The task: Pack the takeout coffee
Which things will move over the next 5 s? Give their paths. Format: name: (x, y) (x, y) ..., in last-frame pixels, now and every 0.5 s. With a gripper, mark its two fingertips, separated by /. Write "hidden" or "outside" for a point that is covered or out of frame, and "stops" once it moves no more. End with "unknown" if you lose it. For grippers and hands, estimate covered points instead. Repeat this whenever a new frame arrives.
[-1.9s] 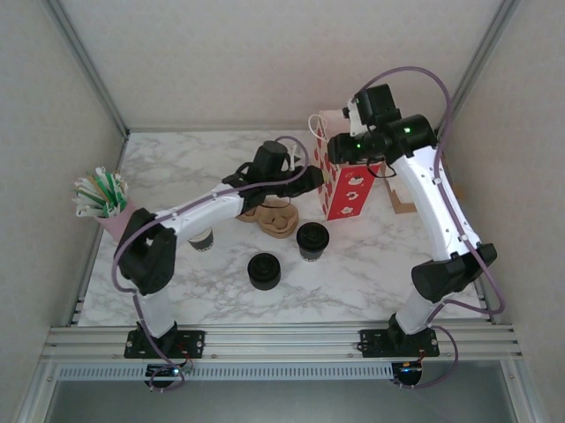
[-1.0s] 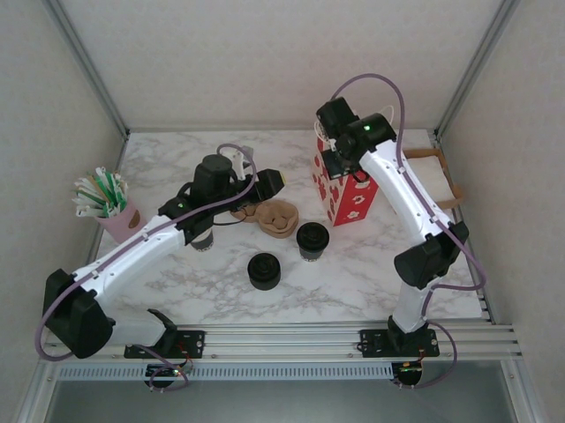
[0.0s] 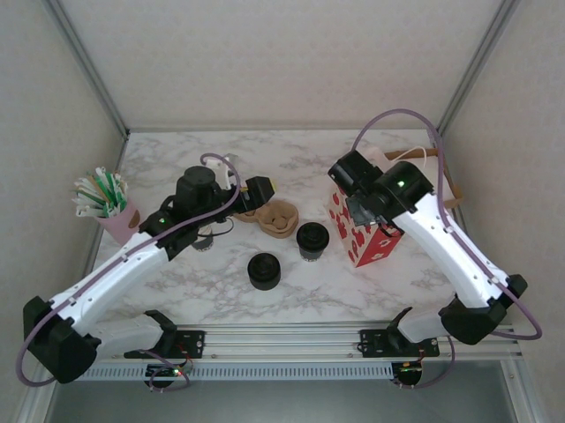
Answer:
robot's left gripper: (253, 191)/(272, 184) (199, 179)/(221, 166) (196, 170)/(214, 153) (202, 166)/(219, 148) (203, 166)/(220, 149) (203, 167)/(220, 149) (203, 167)/(220, 149) (203, 166)/(220, 149) (204, 168)/(220, 151) stops
robot's right gripper: (365, 211)/(381, 206) (307, 206)/(333, 195) (252, 220)/(272, 207) (253, 207)/(266, 198) (257, 210)/(268, 202) (256, 210)/(267, 201) (256, 211)/(267, 203) (258, 211)/(267, 204) (260, 210)/(268, 204) stops

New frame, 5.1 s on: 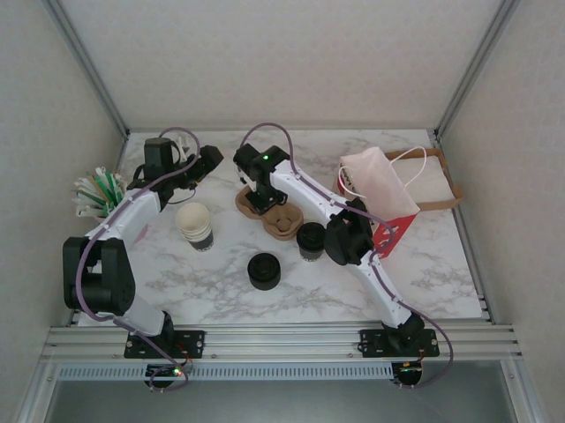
brown pulp cup carrier: (269, 211) (271, 209) (276, 202) (276, 201) (276, 201) (277, 200) (278, 199) (279, 198) (278, 197) (277, 192) (277, 181)
brown pulp cup carrier: (269, 213) (271, 211) (276, 204) stops
robot's left gripper: (206, 171)/(221, 156) (212, 169)/(218, 163) (222, 178)/(226, 175) (237, 185)/(239, 184) (235, 185)/(240, 182) (237, 172)/(240, 169) (249, 181)/(250, 180) (249, 184)/(251, 183) (250, 184)/(251, 183) (249, 183)/(251, 181) (239, 165)/(247, 161)
robot's right gripper: (264, 210)/(271, 205) (266, 208)/(274, 203) (271, 199)/(280, 196) (270, 199)/(279, 197) (269, 199)/(278, 197) (273, 196)/(282, 194) (273, 194)/(283, 193) (272, 194)/(282, 193) (272, 194)/(281, 193) (271, 194)/(281, 193) (271, 179)/(281, 179)

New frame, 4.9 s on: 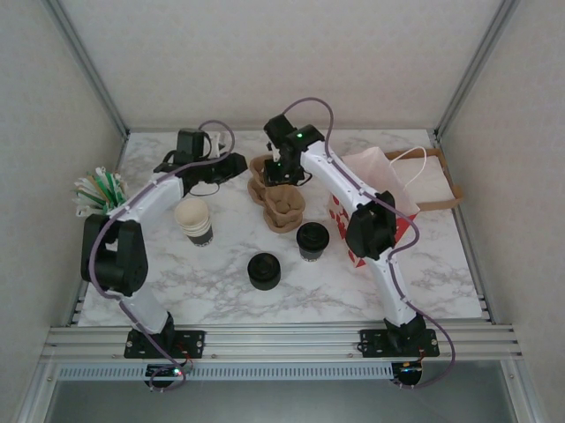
brown pulp cup carrier: (277, 186) (280, 164) (305, 152) (350, 154) (388, 163) (384, 171) (379, 176) (376, 182) stops
robot's left gripper: (242, 169)/(248, 166) (217, 148)/(233, 140) (215, 150)/(235, 141) (267, 167)/(287, 163) (323, 178)/(343, 178) (340, 179)/(344, 179) (336, 180)/(337, 180) stops
robot's right gripper: (271, 184)/(281, 183) (271, 162)/(281, 161) (293, 150)/(305, 148) (350, 149)/(365, 148) (381, 158)/(397, 157) (378, 167)/(393, 166) (367, 172)/(381, 170) (368, 180)/(381, 179) (366, 184)/(379, 183) (368, 187)/(381, 186) (367, 192)/(380, 191)

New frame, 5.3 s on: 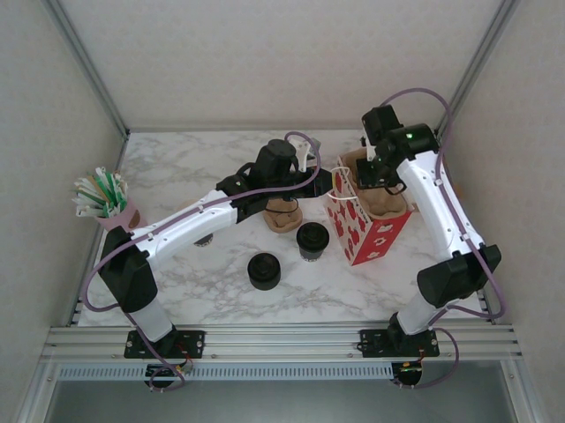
brown pulp cup carrier: (373, 183) (372, 178) (371, 174) (372, 183) (372, 190) (370, 197) (364, 207) (358, 213) (352, 219) stops
robot's left gripper: (333, 180)/(333, 180) (333, 180)/(334, 180) (333, 181)/(333, 181) (332, 182)/(333, 182) (332, 181)/(332, 181) (328, 184)/(328, 184) (323, 179)/(323, 179) (323, 177)/(323, 177) (320, 169)/(322, 169) (316, 175)/(323, 174) (313, 177)/(325, 175)
robot's right gripper: (366, 183)/(378, 182) (363, 176)/(375, 175) (361, 174)/(373, 173) (364, 184)/(376, 183) (362, 194)/(373, 193) (361, 205)/(372, 205) (353, 212)/(364, 212) (349, 217)/(358, 217) (343, 219)/(353, 219) (341, 222)/(357, 221) (342, 207)/(362, 206)

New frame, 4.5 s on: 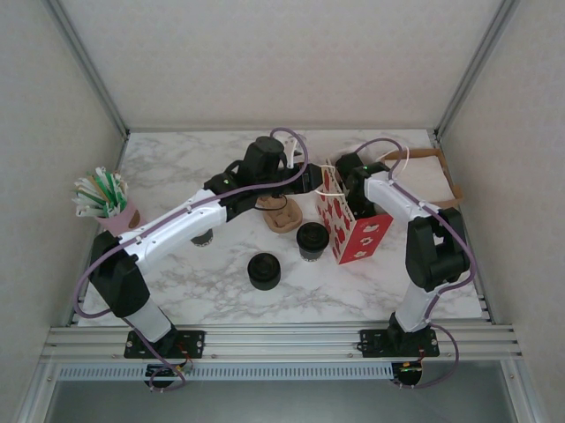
robot's left gripper: (316, 175)/(323, 174) (313, 177)/(325, 175) (309, 176)/(328, 173) (303, 162)/(327, 160) (276, 157)/(301, 157) (253, 194)/(277, 193) (249, 215)/(272, 212) (254, 213)/(278, 210) (250, 204)/(275, 201) (246, 198)/(271, 193) (240, 199)/(264, 194)
robot's right gripper: (341, 222)/(357, 221) (342, 207)/(362, 206) (346, 192)/(372, 191) (351, 183)/(386, 182) (360, 186)/(397, 185) (370, 216)/(405, 218) (362, 241)/(392, 247) (347, 241)/(372, 247) (323, 244)/(350, 242) (304, 255)/(335, 240) (295, 253)/(324, 237)

